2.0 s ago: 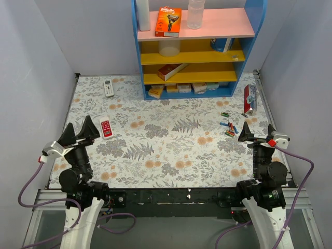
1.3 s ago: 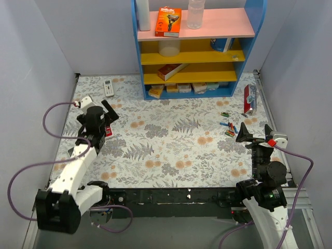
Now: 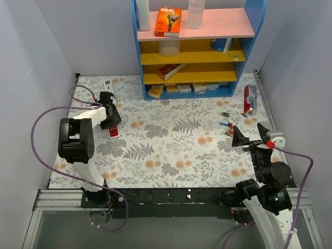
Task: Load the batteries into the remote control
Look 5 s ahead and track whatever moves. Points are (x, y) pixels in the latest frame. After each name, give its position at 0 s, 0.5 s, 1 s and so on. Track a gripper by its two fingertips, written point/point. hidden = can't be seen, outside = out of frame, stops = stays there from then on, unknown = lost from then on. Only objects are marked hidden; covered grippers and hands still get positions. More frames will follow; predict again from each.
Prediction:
red and white remote control: (113, 128) (134, 131) (155, 135) (166, 137) (171, 139) (174, 141) (177, 142) (179, 143) (180, 140) (177, 139) (176, 140)
robot's left gripper: (109, 128)/(118, 124) (131, 132)/(140, 127) (156, 133)/(162, 130) (168, 133)/(172, 132) (174, 136)/(177, 135) (176, 138)/(179, 138) (170, 133)/(179, 136) (172, 140)/(186, 150) (173, 142)/(183, 148) (177, 145)/(181, 147) (169, 138)/(171, 139)
robot's right gripper: (235, 125)/(257, 122) (201, 133)/(214, 124) (182, 142)/(188, 133) (177, 133)/(179, 126) (176, 129)/(177, 124) (175, 130)/(175, 128) (180, 127)/(182, 125) (188, 127)/(192, 131) (190, 125)/(193, 130) (189, 128)/(192, 132) (184, 133)/(194, 127)

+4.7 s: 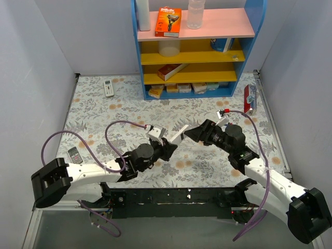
red and white remote control: (176, 138) (176, 141) (175, 144) (175, 147) (174, 138) (172, 137) (169, 141) (168, 148) (166, 152) (163, 149) (156, 141)
white battery cover: hidden hidden hidden (187, 148) (186, 143) (183, 144) (179, 147) (177, 154) (176, 158) (174, 153) (174, 153)
robot's left gripper: (175, 144)/(177, 144) (167, 141)/(170, 142) (169, 148)/(171, 150) (164, 145)/(170, 151) (161, 144)/(168, 147) (164, 135)/(168, 136) (165, 136)/(166, 135) (164, 150)/(165, 149) (160, 148)/(162, 147) (157, 144)/(159, 143) (151, 138)/(153, 138)
robot's right gripper: (185, 131)/(193, 133) (183, 138)/(192, 128) (183, 143)/(187, 133) (184, 146)/(184, 145) (183, 139)/(184, 138) (180, 140)/(180, 139) (177, 143)/(177, 144) (176, 155)/(177, 157) (176, 155)/(178, 156) (178, 150)/(180, 150) (180, 147)/(186, 147)

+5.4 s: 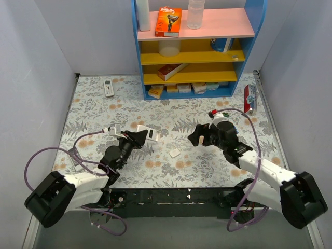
red and white remote control: (149, 133) (151, 120) (147, 120) (145, 126) (145, 127) (145, 128) (145, 127) (146, 128) (147, 132) (149, 137) (151, 136)
green battery: hidden hidden (229, 134) (229, 134) hidden hidden (227, 136) (223, 138) (213, 139) (183, 137) (172, 135)
robot's left gripper: (144, 129)/(147, 129) (148, 116)/(150, 116) (144, 114)/(146, 114) (143, 122)/(146, 122) (143, 123)/(145, 123) (143, 123)/(145, 123) (143, 123)/(145, 123) (144, 123)/(146, 123) (145, 125)/(147, 125) (144, 135)/(145, 134) (147, 131)/(147, 130)
robot's right gripper: (189, 136)/(202, 133) (205, 122)/(222, 121) (221, 121)/(235, 121) (222, 127)/(234, 129) (223, 131)/(232, 133) (224, 134)/(230, 135) (224, 134)/(229, 135) (223, 132)/(224, 132) (216, 136)/(216, 136) (184, 128)/(185, 128) (169, 128)/(170, 128)

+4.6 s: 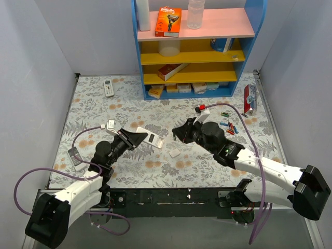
red and white remote control: (150, 137) (151, 135) (152, 133) (152, 131) (152, 131) (151, 131) stops
green battery: (174, 136) (171, 135) (167, 134) (164, 133) (164, 133) (163, 133) (161, 133) hidden hidden hidden hidden
robot's left gripper: (146, 134)/(147, 133) (146, 129)/(147, 129) (148, 129)/(149, 128) (148, 128)/(149, 128) (148, 127)/(149, 127) (148, 127)/(148, 127) (147, 127)/(148, 127) (146, 126)/(147, 126) stops
robot's right gripper: (174, 129)/(175, 128) (169, 126)/(170, 125) (166, 127)/(167, 127) (167, 125)/(167, 125) (165, 124)/(166, 124) (164, 126)/(165, 126) (161, 126)/(163, 126) (159, 126)/(163, 127) (152, 124)/(163, 126) (148, 127)/(162, 128) (146, 128)/(162, 129)

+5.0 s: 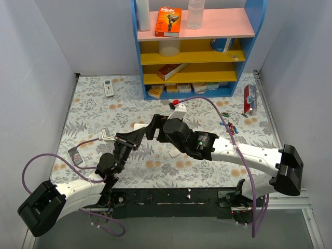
robot's right gripper: (146, 128)/(162, 129) (146, 129)/(163, 129) (149, 129)/(165, 129) (152, 130)/(166, 129) (162, 130)/(166, 130) (165, 129)/(165, 129) (163, 128)/(163, 128) (161, 129)/(161, 129) (161, 131)/(161, 131) (161, 138)/(161, 138) (161, 138)/(162, 138)

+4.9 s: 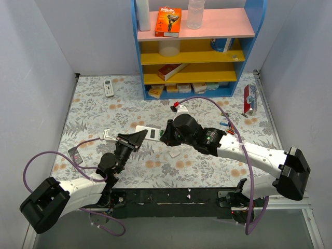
red and white remote control: (150, 133) (148, 132) (147, 130) (147, 130) (146, 129) (146, 128) (144, 127) stops
green battery: (162, 135) (160, 132) (159, 130) hidden hidden hidden hidden (156, 126) stops
robot's left gripper: (147, 130)/(147, 129) (145, 128)/(145, 127) (143, 127)/(143, 126) (143, 126)/(142, 125) (142, 126)/(142, 125) (142, 125)/(141, 124) (140, 124)/(139, 123) stops
robot's right gripper: (161, 139)/(162, 139) (160, 136)/(161, 136) (157, 135)/(160, 134) (156, 135)/(161, 133) (155, 135)/(160, 132) (154, 135)/(160, 132) (153, 128)/(158, 123) (156, 125)/(158, 121) (156, 122)/(157, 118) (155, 122)/(155, 119) (153, 122)/(154, 120)

